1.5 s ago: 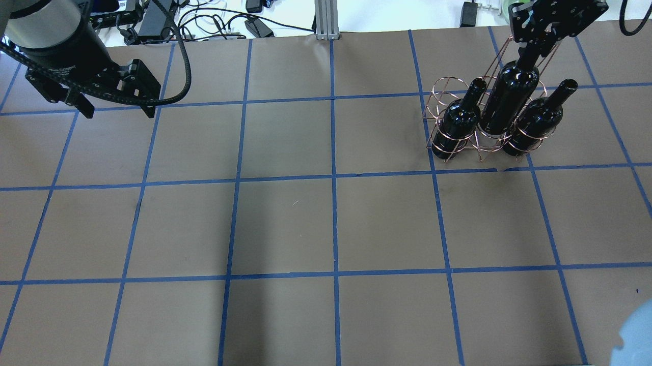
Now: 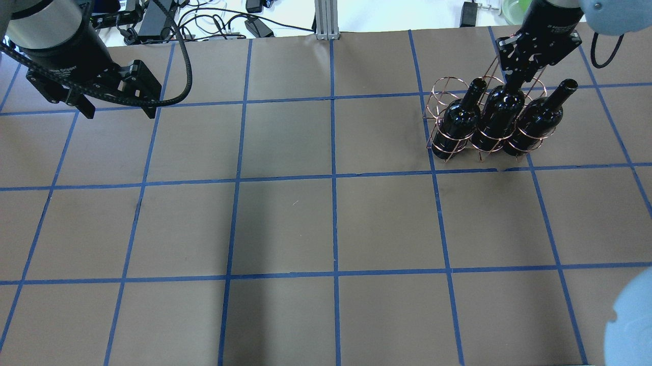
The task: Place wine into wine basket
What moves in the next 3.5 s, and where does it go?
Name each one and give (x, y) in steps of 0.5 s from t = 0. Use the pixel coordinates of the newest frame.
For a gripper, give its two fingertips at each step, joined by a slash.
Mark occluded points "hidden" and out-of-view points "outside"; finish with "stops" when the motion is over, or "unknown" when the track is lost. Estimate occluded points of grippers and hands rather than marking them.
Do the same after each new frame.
robot's left gripper: (95, 115)/(151, 114) (94, 115)/(151, 114) (94, 115)/(151, 114) (95, 115)/(152, 114) (107, 112)/(164, 110) (120, 113)/(177, 113) stops
robot's right gripper: (513, 79)/(529, 77) (505, 78)/(538, 75) (510, 74)/(563, 69) (489, 98)/(551, 89) (484, 121)/(547, 111) (478, 99)/(542, 91) (478, 80)/(543, 77) (475, 77)/(539, 76)

